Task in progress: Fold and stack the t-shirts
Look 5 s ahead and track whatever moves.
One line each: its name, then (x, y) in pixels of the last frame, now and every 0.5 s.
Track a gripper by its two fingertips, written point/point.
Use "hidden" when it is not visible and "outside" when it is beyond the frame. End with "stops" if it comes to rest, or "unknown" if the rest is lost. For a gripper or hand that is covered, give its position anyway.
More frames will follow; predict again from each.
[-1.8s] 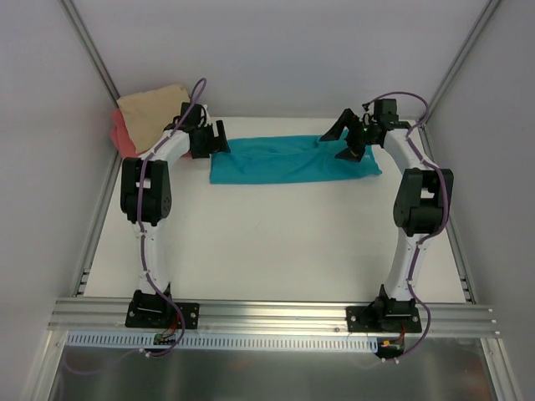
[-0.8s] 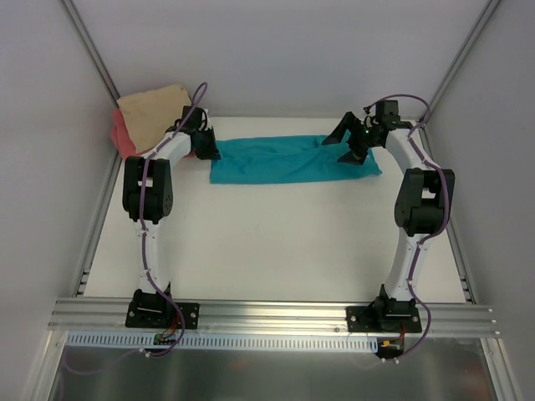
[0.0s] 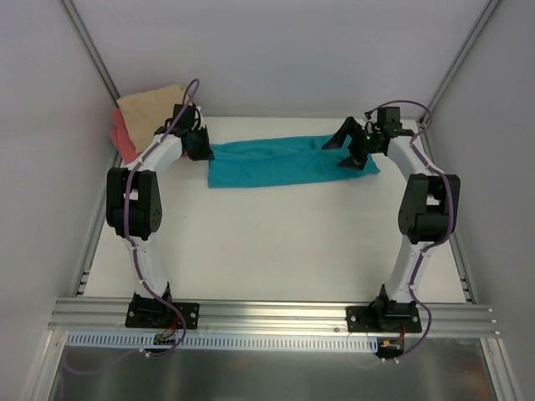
teal t-shirt: (292, 161) (291, 162) (291, 162) (291, 162) (291, 162) (290, 162) (289, 162) (288, 163) (291, 160) (296, 156) (300, 152)
robot's left gripper: (212, 158)/(213, 158) (209, 176)/(215, 175) (200, 171)/(224, 165) (210, 171)/(222, 167) (216, 169)/(216, 169) (213, 165)/(213, 165) (200, 159)/(220, 154) (193, 151)/(217, 144) (193, 134)/(218, 126) (201, 143)/(225, 135) (221, 144)/(243, 141)
robot's right gripper: (323, 148)/(338, 164) (324, 148)/(339, 164) (324, 149)/(339, 165) (325, 147)/(340, 163) (325, 147)/(340, 163) (324, 148)/(339, 164) (324, 149)/(339, 165) (321, 143)/(337, 159) (321, 152)/(335, 168) (336, 130)/(348, 146) (349, 117)/(357, 137)

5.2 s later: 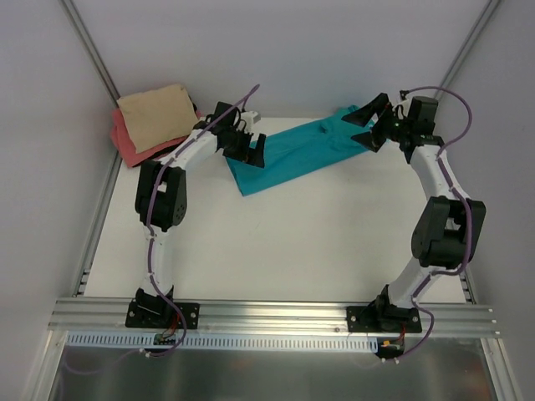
teal t-shirt: (303, 150) (303, 150) (303, 150) (303, 151) (304, 152) (307, 162) (303, 185) (295, 212) stops
robot's left gripper: (243, 159)/(263, 165) (231, 152)/(251, 166) (234, 157)/(254, 171) (232, 165)/(252, 178) (232, 173)/(253, 184) (237, 192)/(258, 205) (239, 222)/(259, 239) (240, 262)/(264, 275) (279, 175)/(305, 180) (260, 160)/(287, 166) (262, 144)/(287, 149)
robot's right gripper: (343, 118)/(352, 137) (338, 158)/(347, 178) (339, 159)/(348, 178) (339, 158)/(348, 178) (342, 153)/(350, 172) (344, 151)/(352, 169) (345, 154)/(353, 171) (342, 164)/(351, 179) (338, 169)/(350, 185) (324, 150)/(338, 168) (317, 158)/(333, 175)

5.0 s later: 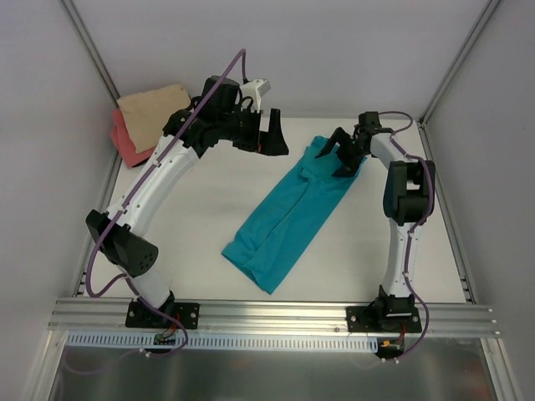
teal t-shirt: (294, 215) (290, 201) (271, 206) (271, 206) (271, 206) (271, 206) (271, 206) (272, 208) (273, 211) (275, 214) (276, 216)
robot's left gripper: (263, 145)/(288, 151) (261, 141)/(285, 144) (254, 142)/(278, 144) (245, 155)/(269, 156) (220, 235)/(238, 226) (223, 260)/(241, 250) (223, 271)/(242, 262) (235, 271)/(253, 264) (243, 268)/(243, 268) (244, 270)/(245, 270) (244, 278)/(244, 278)
robot's right gripper: (317, 158)/(333, 174) (311, 141)/(325, 158) (277, 136)/(286, 154) (291, 129)/(301, 146) (308, 213)/(325, 224) (305, 253)/(325, 263) (285, 265)/(306, 274) (279, 268)/(293, 273) (290, 274)/(290, 274) (296, 281)/(296, 281) (297, 286)/(297, 286)

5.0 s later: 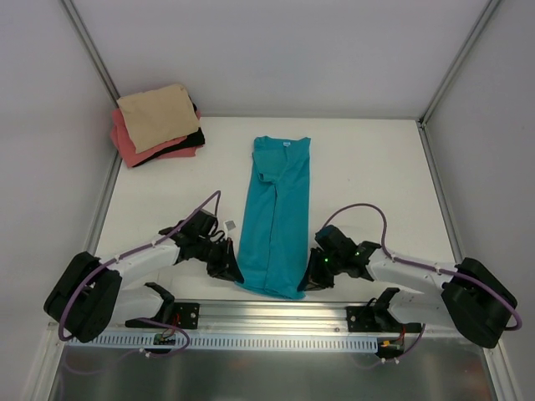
teal t-shirt: (276, 218) (279, 199) (281, 191) stops
robot's left gripper: (243, 279)/(244, 279) (260, 246)/(260, 246) (262, 231)/(262, 231) (252, 203)/(271, 191) (249, 203)/(267, 189) (249, 217)/(268, 204) (266, 211)/(286, 199) (260, 209)/(281, 200) (258, 204)/(279, 195) (262, 205)/(282, 195) (264, 207)/(285, 197)
robot's right gripper: (298, 289)/(298, 289) (288, 251)/(288, 251) (303, 232)/(303, 232) (298, 185)/(318, 198) (307, 178)/(327, 192) (305, 191)/(326, 204) (307, 196)/(328, 209) stops

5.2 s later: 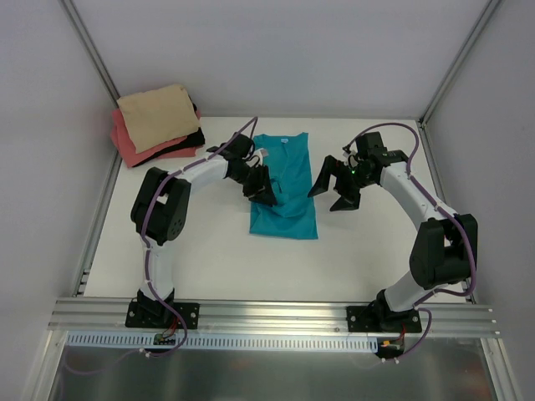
teal t-shirt: (283, 187) (283, 187) (281, 187) (279, 188) (277, 188) (277, 188) (277, 188) (276, 189) (275, 191) (278, 208) (279, 220)
robot's left gripper: (273, 204)/(276, 203) (273, 204)/(273, 204) (269, 194)/(269, 194) (259, 196)/(281, 186) (251, 187)/(274, 177) (228, 233)/(249, 224) (238, 226)/(256, 218) (250, 228)/(259, 223) (255, 232)/(256, 232) (252, 247)/(253, 247) (252, 259)/(252, 259)
robot's right gripper: (309, 196)/(331, 209) (310, 197)/(332, 210) (310, 197)/(332, 210) (311, 198)/(333, 210) (310, 198)/(330, 210) (307, 234)/(327, 248) (293, 229)/(311, 242) (295, 231)/(306, 239) (301, 236)/(301, 236) (309, 258)/(309, 258) (312, 276)/(312, 276)

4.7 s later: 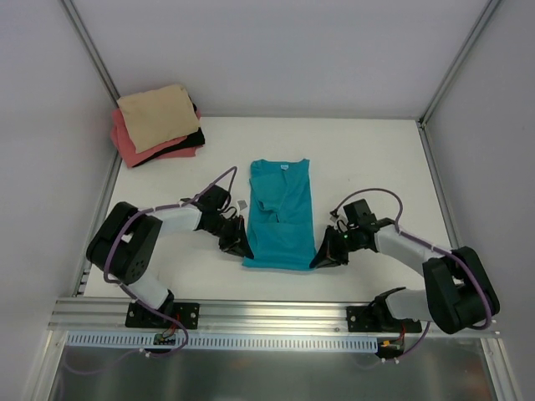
teal t-shirt: (280, 216) (278, 221) (279, 214) (279, 203) (278, 189) (278, 172) (278, 157) (279, 155) (275, 172) (268, 194) (270, 181)
robot's left gripper: (252, 256)/(253, 256) (250, 260)/(250, 260) (258, 237)/(259, 237) (258, 211)/(258, 210) (259, 186)/(259, 186) (261, 166)/(261, 165) (259, 139)/(259, 138) (257, 161)/(257, 160) (253, 197)/(253, 196) (249, 214)/(249, 213) (256, 174)/(263, 159)
robot's right gripper: (311, 266)/(311, 266) (313, 276)/(313, 276) (307, 244)/(307, 244) (309, 217)/(309, 217) (307, 188)/(307, 188) (302, 169)/(302, 169) (302, 151)/(302, 151) (304, 168)/(304, 168) (291, 206)/(291, 206) (296, 226)/(296, 226) (294, 159)/(298, 164)

